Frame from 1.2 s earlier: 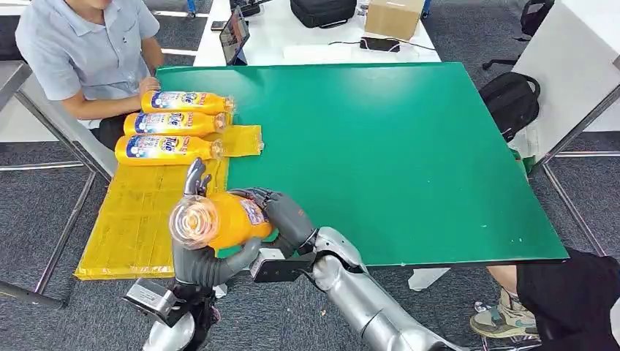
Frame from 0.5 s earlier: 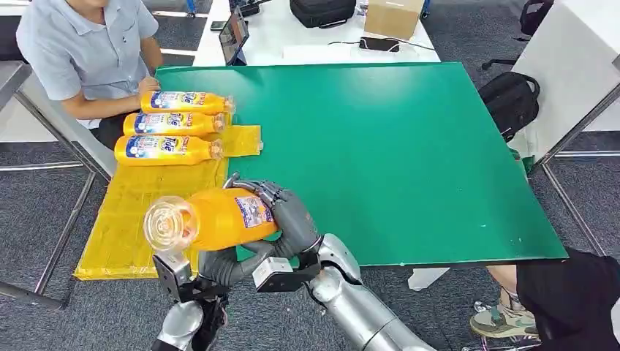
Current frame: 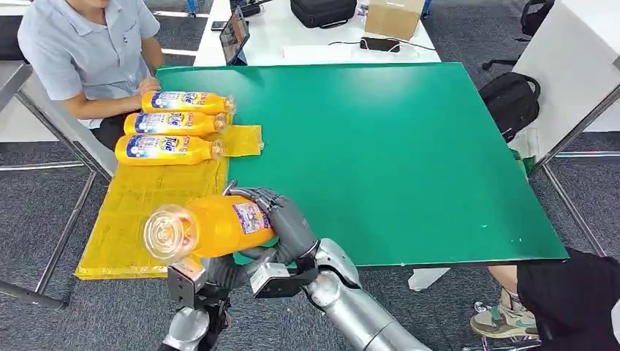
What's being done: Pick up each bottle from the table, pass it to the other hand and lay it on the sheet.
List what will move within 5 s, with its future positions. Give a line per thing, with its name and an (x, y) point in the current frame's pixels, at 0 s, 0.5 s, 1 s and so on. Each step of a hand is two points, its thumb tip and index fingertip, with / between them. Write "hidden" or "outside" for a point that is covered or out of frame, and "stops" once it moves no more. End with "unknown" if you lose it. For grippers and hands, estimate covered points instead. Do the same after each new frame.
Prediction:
orange detergent bottle: (215, 227) (197, 233) (182, 238) (185, 228) (173, 189) (184, 164) (197, 154) (190, 175) (193, 187) (199, 198) (202, 205)
left robot hand: (272, 252)/(233, 182) (250, 248)/(216, 183) (232, 244)/(207, 186) (235, 236)/(211, 196) (214, 198)/(187, 178) (207, 175)/(185, 151) (206, 167)/(191, 134) (203, 187)/(195, 153) (204, 195)/(197, 166) (210, 199)/(204, 175) (215, 200)/(207, 178)
right robot hand: (242, 251)/(229, 191) (230, 257)/(216, 200) (220, 262)/(205, 208) (216, 270)/(205, 204) (213, 300)/(200, 228) (215, 312)/(195, 241) (215, 318)/(190, 248) (208, 319)/(186, 249) (208, 318)/(185, 247) (209, 315)/(187, 244) (210, 311)/(189, 240)
human hand on the right: outside outside outside outside outside outside outside (579, 328)/(558, 334) (562, 319)/(538, 325) (566, 318)/(536, 328) (576, 318)/(541, 332)

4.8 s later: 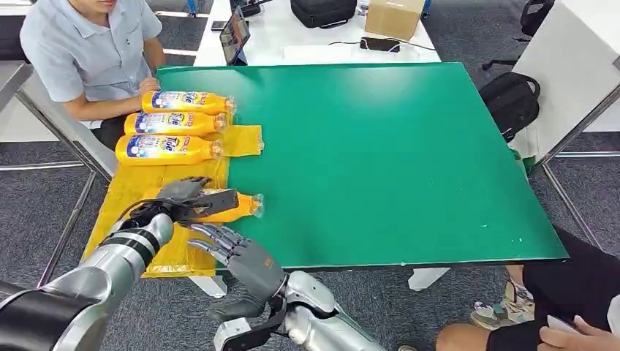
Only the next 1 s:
left robot hand: (213, 202)/(208, 179) (219, 197)/(206, 175) (215, 193)/(194, 141)

